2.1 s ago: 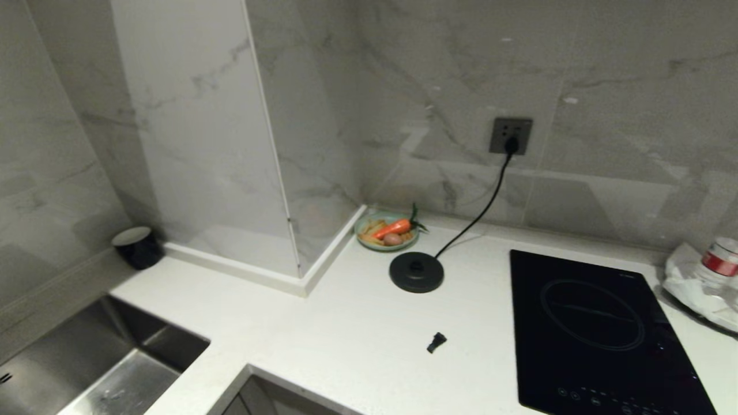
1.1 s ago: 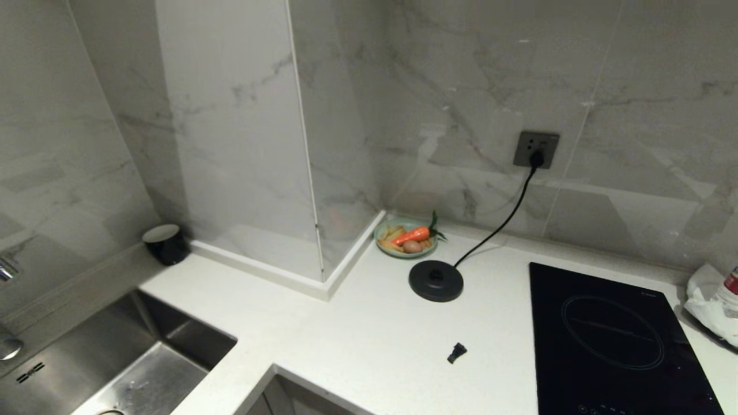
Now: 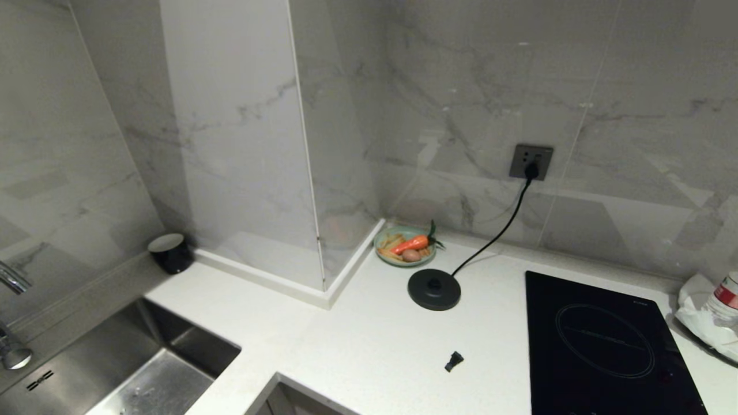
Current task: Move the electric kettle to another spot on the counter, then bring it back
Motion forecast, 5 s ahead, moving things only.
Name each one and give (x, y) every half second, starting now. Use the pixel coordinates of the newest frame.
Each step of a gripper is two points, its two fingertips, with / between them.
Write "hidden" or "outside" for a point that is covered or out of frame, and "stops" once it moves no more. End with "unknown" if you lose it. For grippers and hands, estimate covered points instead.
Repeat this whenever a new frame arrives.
robot's left gripper: outside outside outside outside outside outside (89, 334)/(91, 333) (121, 382)/(124, 381) (91, 367)/(93, 366) (67, 383)/(110, 369) (63, 380)/(127, 357)

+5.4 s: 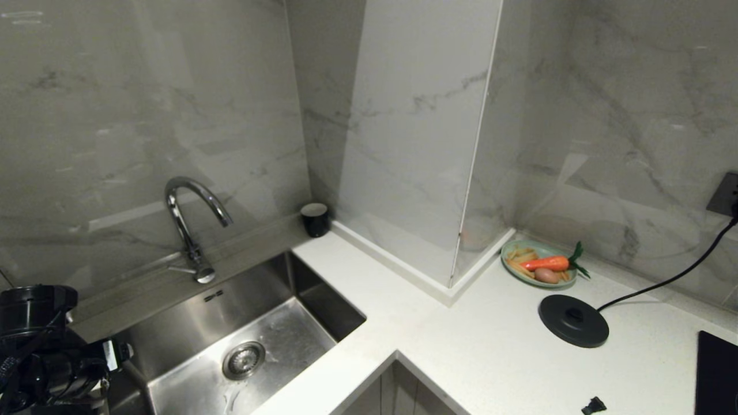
dark electric kettle: (36, 376) (36, 376) (36, 376) (36, 376) (36, 376) (36, 375) (42, 370) (52, 348) (63, 324) (98, 300) (135, 298)
robot's left gripper: (64, 372)/(133, 346) (72, 356)/(141, 329) (75, 346)/(142, 318) (73, 334)/(139, 305) (76, 344)/(142, 315) (87, 338)/(128, 319) (98, 329)/(112, 322) (87, 305)/(104, 299) (102, 269)/(119, 265) (166, 246)/(182, 244) (206, 246)/(221, 246)

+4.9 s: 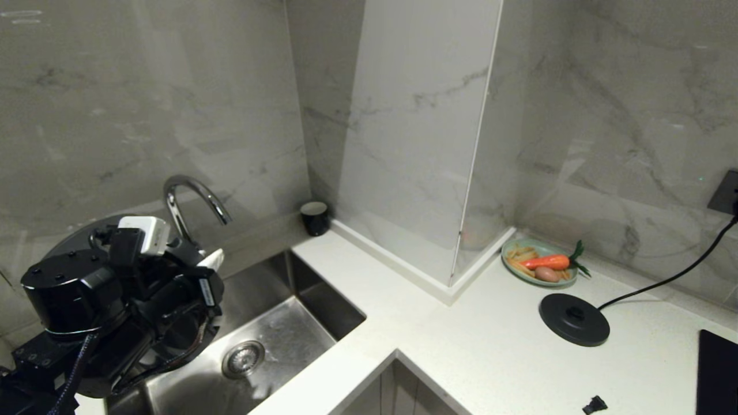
dark electric kettle: (134, 297) (140, 299) (134, 299) (139, 299) (144, 303) (147, 310) (153, 314) (169, 313) (178, 309) (201, 297) (244, 293)
robot's left gripper: (203, 245)/(218, 245) (211, 249)/(225, 249) (210, 246)/(225, 246) (212, 244)/(227, 244) (212, 250)/(227, 250) (213, 255)/(228, 255) (219, 263)/(234, 264) (238, 265)/(253, 267) (242, 267)/(257, 269) (264, 253)/(278, 255) (306, 252)/(321, 255)

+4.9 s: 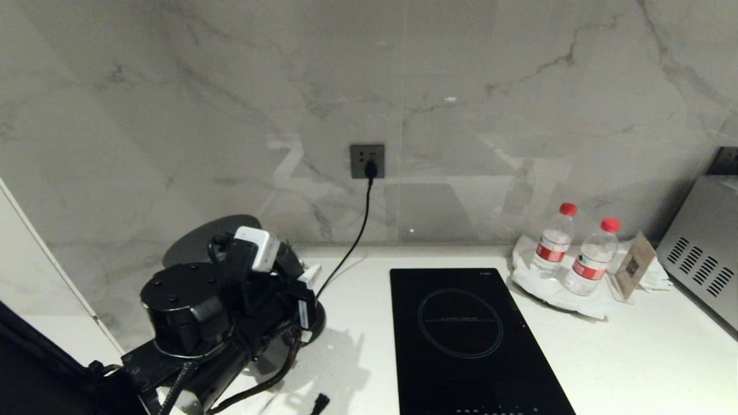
dark electric kettle: (240, 295) (272, 283) (288, 276) (289, 279) stops
robot's left gripper: (301, 253)/(315, 256) (339, 239)/(352, 241) (344, 243)/(356, 246) (340, 248)/(352, 250) (337, 257)/(348, 259) (337, 259)/(351, 262) (328, 258)/(362, 265) (316, 273)/(361, 283) (303, 294)/(353, 307) (306, 315)/(359, 331) (308, 321)/(362, 337)

